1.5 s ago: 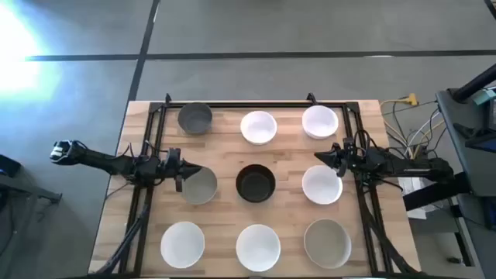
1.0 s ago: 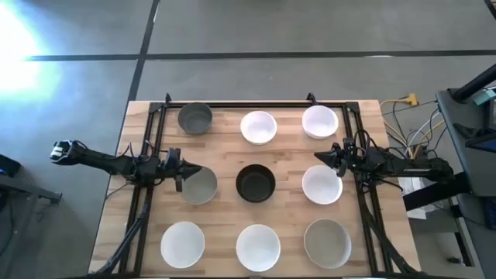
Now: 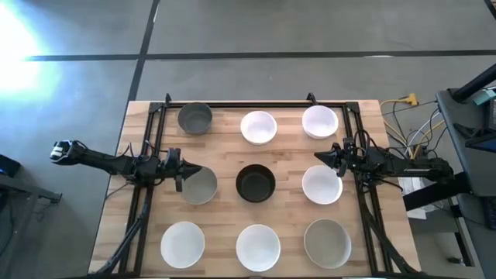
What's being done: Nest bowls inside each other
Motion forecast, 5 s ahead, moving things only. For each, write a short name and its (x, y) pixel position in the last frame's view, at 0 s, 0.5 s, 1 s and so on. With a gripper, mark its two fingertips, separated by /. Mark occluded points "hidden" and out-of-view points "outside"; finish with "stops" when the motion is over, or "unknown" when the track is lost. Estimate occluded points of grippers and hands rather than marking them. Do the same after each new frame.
robot's left gripper: (203, 170)/(203, 170) (203, 170)/(203, 170) (202, 166)/(202, 166) (202, 157)/(202, 157) (193, 146)/(193, 146) (191, 134)/(191, 134) (210, 166)/(210, 166) (201, 187)/(201, 187) (222, 152)/(222, 152) (215, 126)/(215, 126) (215, 137)/(215, 137)
robot's right gripper: (314, 154)/(314, 154) (314, 154)/(314, 154) (313, 154)/(313, 154) (313, 150)/(313, 150) (302, 145)/(302, 145) (285, 137)/(285, 137) (256, 193)/(256, 193) (273, 209)/(273, 209) (327, 146)/(327, 146) (302, 102)/(302, 102) (316, 114)/(317, 113)

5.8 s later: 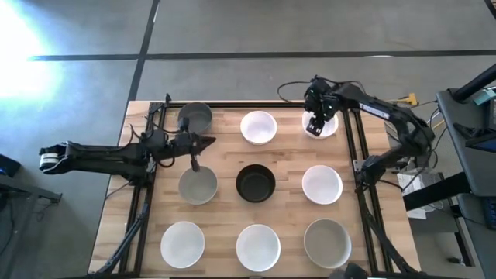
white bowl: (320, 122) (320, 122) (320, 122) (318, 121) (313, 119) (305, 123) (281, 148) (258, 173) (254, 178) stops
robot's right gripper: (312, 125)/(315, 120) (310, 132)/(313, 128) (308, 133)/(310, 129) (309, 137)/(311, 133) (312, 136)/(312, 136) (298, 136)/(298, 136) (280, 177)/(280, 177) (266, 197)/(266, 197) (266, 194)/(266, 194) (267, 197)/(267, 197) (266, 198)/(266, 198)

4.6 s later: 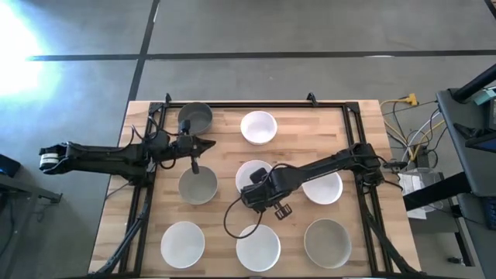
robot's left gripper: (216, 142)/(216, 142) (216, 142)/(216, 142) (216, 142)/(216, 142) (217, 144)/(217, 144) (211, 122)/(213, 125) (201, 110)/(208, 120) (200, 123)/(206, 131) (202, 115)/(208, 124) (207, 125)/(213, 135) (205, 129)/(210, 137) (202, 136)/(202, 136)
robot's right gripper: (267, 197)/(267, 197) (267, 198)/(267, 198) (268, 200)/(266, 197) (269, 198)/(266, 191) (273, 192)/(272, 186) (281, 180)/(281, 175) stops

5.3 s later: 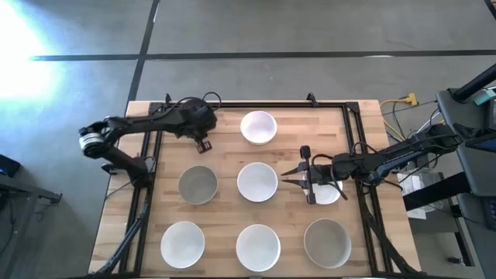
dark gray bowl: (198, 120) (218, 148) (238, 173) (254, 177) (259, 171) (259, 176) (259, 180) stops
robot's left gripper: (204, 132)/(204, 132) (220, 162)/(220, 162) (228, 190)/(228, 190) (239, 190)/(239, 190) (242, 181)/(242, 181) (245, 187)/(245, 187) (243, 186)/(243, 186) (240, 189)/(240, 189) (241, 189)/(241, 189) (244, 188)/(239, 191) (241, 184)/(237, 187)
robot's right gripper: (281, 179)/(281, 176) (281, 180)/(281, 176) (281, 171)/(281, 168) (286, 158)/(287, 156) (291, 157)/(292, 155) stops

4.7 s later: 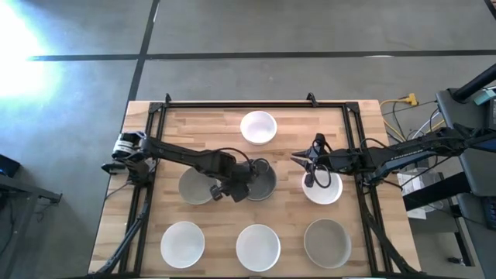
robot's left gripper: (245, 186)/(239, 190) (240, 185)/(239, 185) (240, 184)/(239, 185) (241, 182)/(238, 184) (244, 181)/(241, 184) (243, 182)/(240, 185) (235, 171)/(232, 174) (210, 160)/(208, 164) (206, 158)/(204, 162) (204, 166)/(202, 169) (207, 161)/(206, 165)

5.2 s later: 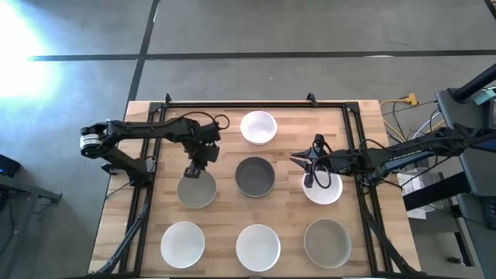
light gray bowl: (197, 189) (197, 189) (201, 180) (218, 170) (233, 165) (245, 153) (247, 141) (249, 158) (254, 171) stops
robot's left gripper: (207, 166)/(205, 169) (204, 172)/(203, 175) (202, 167)/(202, 167) (232, 148)/(232, 148) (241, 152)/(241, 152) (265, 138)/(265, 138) (232, 116)/(232, 116) (247, 144)/(247, 144) (260, 153)/(260, 153) (264, 148)/(264, 148) (261, 153)/(261, 153)
robot's right gripper: (290, 158)/(291, 155) (290, 158)/(291, 155) (290, 158)/(291, 155) (290, 158)/(291, 155) (290, 158)/(291, 155) (292, 160)/(292, 157) (288, 159)/(289, 156) (282, 160)/(283, 157) (297, 147)/(299, 145) (300, 159)/(301, 156) (300, 159)/(301, 156)

